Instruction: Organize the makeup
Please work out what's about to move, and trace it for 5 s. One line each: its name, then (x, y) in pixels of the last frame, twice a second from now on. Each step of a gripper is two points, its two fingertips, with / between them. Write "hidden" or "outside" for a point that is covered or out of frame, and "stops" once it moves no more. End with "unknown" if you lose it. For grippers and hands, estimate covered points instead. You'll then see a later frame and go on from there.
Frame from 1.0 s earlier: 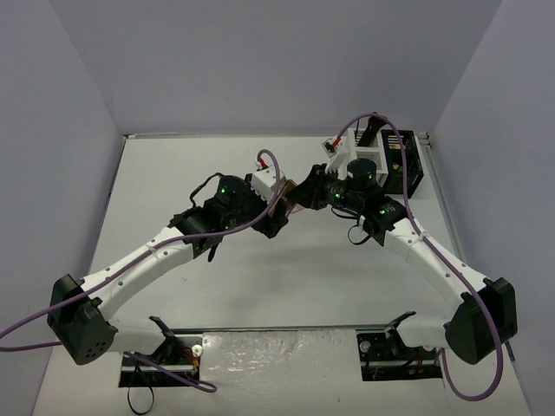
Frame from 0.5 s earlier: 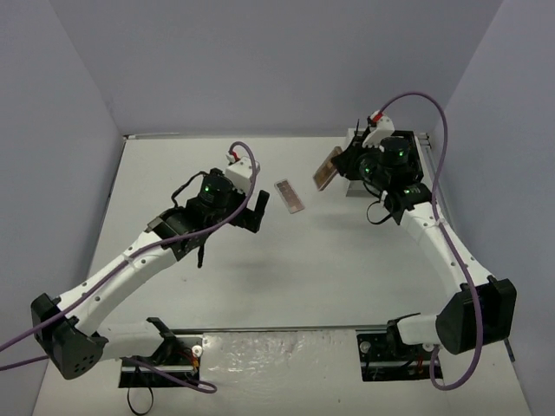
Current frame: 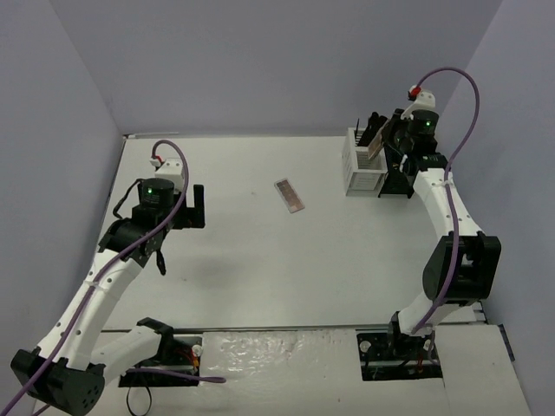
brown eyeshadow palette: (379, 140) (378, 146) (377, 153) (372, 161) (372, 164) (373, 164) (373, 164) (373, 164) (373, 164) hidden hidden
slim pink eyeshadow palette: (290, 196) (290, 196) (290, 196) (290, 196) (290, 196) (290, 196) (289, 196) (289, 195) (304, 171) hidden (387, 139)
robot's left gripper: (165, 210)/(200, 212) (164, 219)/(198, 220) stops
robot's right gripper: (383, 131)/(388, 132) (385, 140)/(389, 141) (379, 150)/(385, 151) (369, 153)/(389, 155) (307, 165)/(332, 157) (289, 195)/(310, 186) (279, 203)/(299, 193) (280, 202)/(292, 196) (285, 194)/(298, 187) (345, 140)/(362, 139) (368, 140)/(384, 146)

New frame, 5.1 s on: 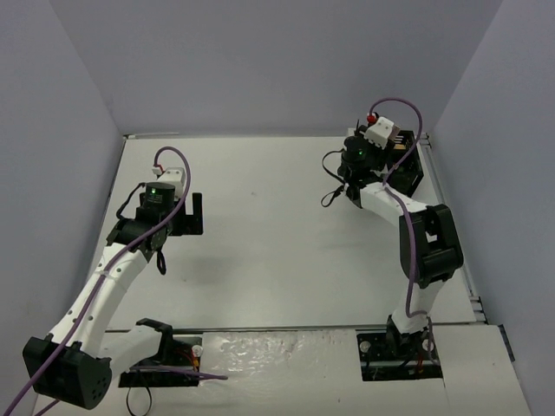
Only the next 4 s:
slim pink eyeshadow palette: (387, 139) (384, 138) (378, 142) (376, 144) hidden hidden (369, 162) stops
robot's left gripper: (164, 222)/(198, 222) (164, 222)/(198, 222) (164, 222)/(198, 222) (164, 222)/(198, 222) (164, 222)/(198, 222) (159, 220)/(194, 220) (145, 217)/(181, 215) (141, 223)/(178, 220) (139, 226)/(176, 222)
robot's right gripper: (373, 141)/(388, 149) (373, 141)/(387, 149) (368, 146)/(381, 154) (364, 149)/(377, 157) (359, 148)/(379, 160) (371, 125)/(406, 139) (397, 179)/(438, 191) (406, 206)/(447, 218) (402, 205)/(442, 217)

